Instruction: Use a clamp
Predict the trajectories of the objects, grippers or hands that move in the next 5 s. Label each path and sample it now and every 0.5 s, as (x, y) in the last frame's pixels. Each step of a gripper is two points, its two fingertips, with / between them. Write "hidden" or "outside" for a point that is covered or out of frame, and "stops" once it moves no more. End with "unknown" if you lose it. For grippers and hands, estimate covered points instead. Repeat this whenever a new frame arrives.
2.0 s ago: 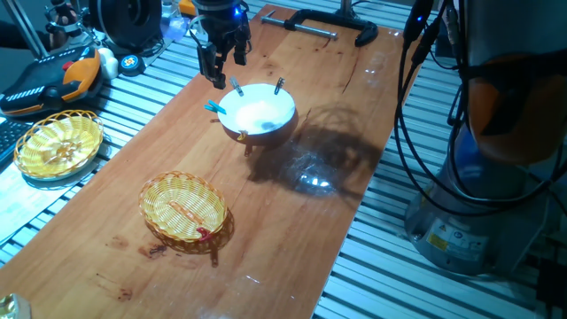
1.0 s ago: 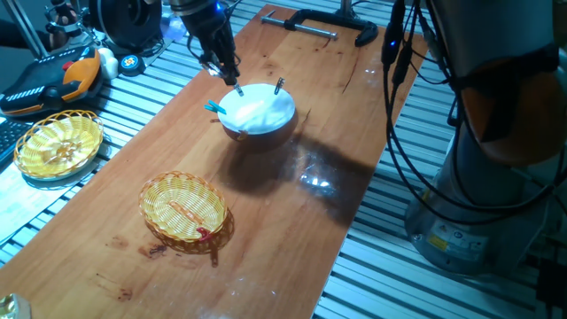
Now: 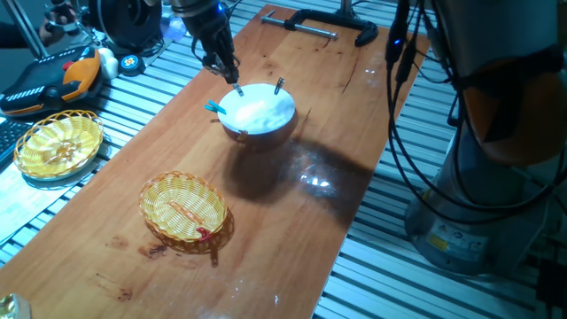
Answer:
gripper: (233, 80)/(233, 80) (233, 79)/(233, 79) (233, 79)/(233, 79) (221, 96)/(224, 88) (218, 124)/(224, 105) (217, 137)/(224, 116) (216, 138)/(223, 115) stops

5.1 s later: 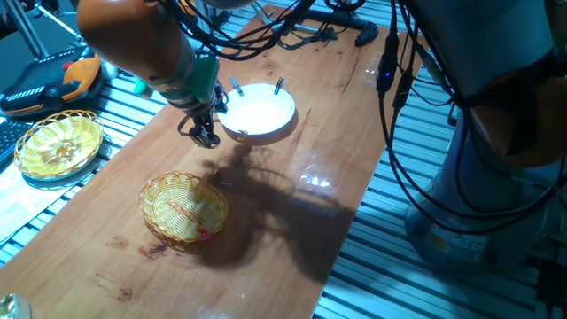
gripper: (215, 141)/(223, 111) (219, 145)/(226, 115) (231, 152)/(236, 122) (235, 152)/(240, 123) (237, 149)/(241, 128) (238, 147)/(241, 129) (239, 142)/(240, 131) (238, 136)/(239, 131) (237, 132)/(237, 130) (234, 130)/(234, 128) (228, 132)/(229, 130)

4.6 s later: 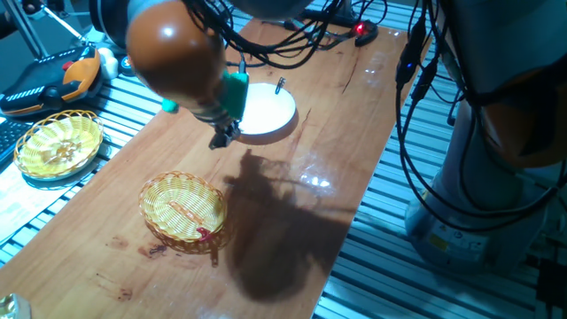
yellow clothespin: (237, 134) (235, 136) (232, 139) (231, 138) (231, 139) (226, 143) (219, 152) (212, 160) (207, 168) (206, 173) (208, 176)
gripper: (233, 131)/(233, 128) (227, 134)/(228, 132) (226, 133)/(227, 132) (226, 131)/(227, 130) (226, 132)/(227, 131) (225, 133)/(225, 132) (209, 142)/(210, 141) (205, 154)/(206, 153) (202, 161)/(203, 160) stops

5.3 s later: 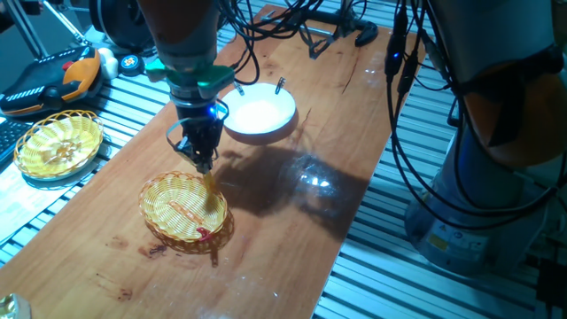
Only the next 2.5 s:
gripper: (204, 169)/(204, 168) (204, 172)/(205, 171) (200, 175)/(207, 169) (197, 172)/(208, 162) (201, 153)/(207, 148) (210, 135)/(210, 135)

